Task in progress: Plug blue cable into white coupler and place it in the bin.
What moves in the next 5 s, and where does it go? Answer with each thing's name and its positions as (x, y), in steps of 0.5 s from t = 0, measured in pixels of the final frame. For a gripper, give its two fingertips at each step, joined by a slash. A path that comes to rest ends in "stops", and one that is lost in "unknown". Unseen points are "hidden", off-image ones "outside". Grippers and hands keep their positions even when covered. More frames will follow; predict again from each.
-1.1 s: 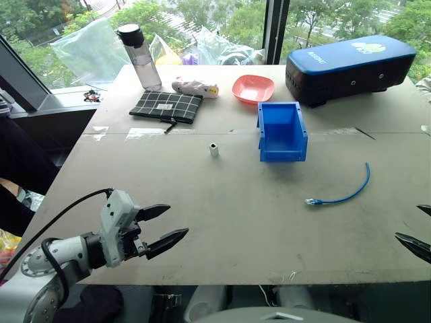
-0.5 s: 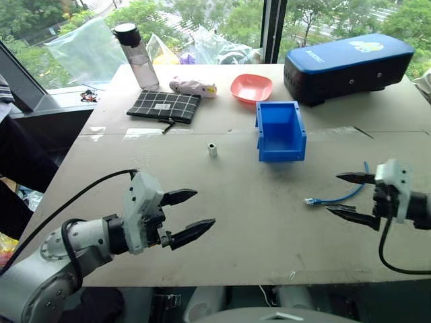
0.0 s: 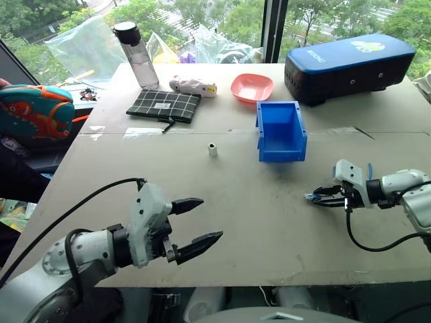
blue network cable: (345, 190) (315, 194) (308, 192) (305, 191) (303, 192) (311, 176) (319, 160) (321, 158) (322, 158) stops
white coupler: (213, 149) (213, 149) (213, 149) (213, 149) (213, 149) hidden hidden hidden (213, 149) (213, 149) (230, 163)
left gripper: (204, 201)/(223, 232) (201, 190)/(220, 217) (233, 187)/(244, 215) (262, 187)/(267, 209) (271, 197)/(273, 203) (275, 184)/(276, 190) (278, 171)/(280, 177) (243, 155)/(252, 163) (209, 138)/(225, 148) (205, 137)/(220, 147) (233, 159)/(237, 166)
right gripper: (313, 192)/(312, 201) (277, 196)/(276, 203) (287, 187)/(281, 216) (329, 206)/(311, 234) (316, 200)/(293, 221) (297, 181)/(284, 194) (278, 162)/(275, 166) (277, 161)/(275, 166) (278, 160)/(276, 164) (280, 161)/(277, 166) (279, 166)/(276, 171)

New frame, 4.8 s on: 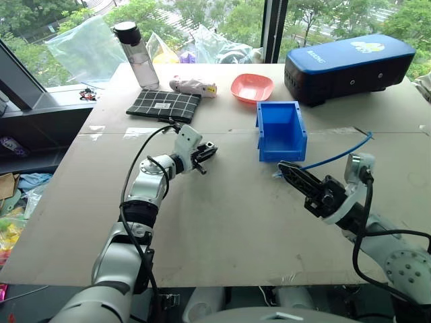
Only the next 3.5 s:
blue network cable: (325, 159) (324, 155) (301, 155) (293, 158) (283, 158) (297, 147) (312, 83) (294, 105)
white coupler: (211, 148) (259, 185) (267, 198) (266, 198) (265, 199) (265, 190) (273, 126) (266, 130)
left gripper: (213, 144)/(218, 148) (262, 182)/(266, 193) (271, 194)/(273, 207) (271, 195)/(273, 207) (271, 195)/(273, 207) (263, 176)/(266, 202) (230, 157)/(247, 180) (218, 155)/(239, 174)
right gripper: (280, 161)/(277, 166) (278, 173)/(275, 178) (271, 184)/(268, 190) (266, 188)/(264, 194) (263, 190)/(261, 197) (265, 176)/(262, 183) (275, 110)/(273, 113) (310, 111)/(292, 119)

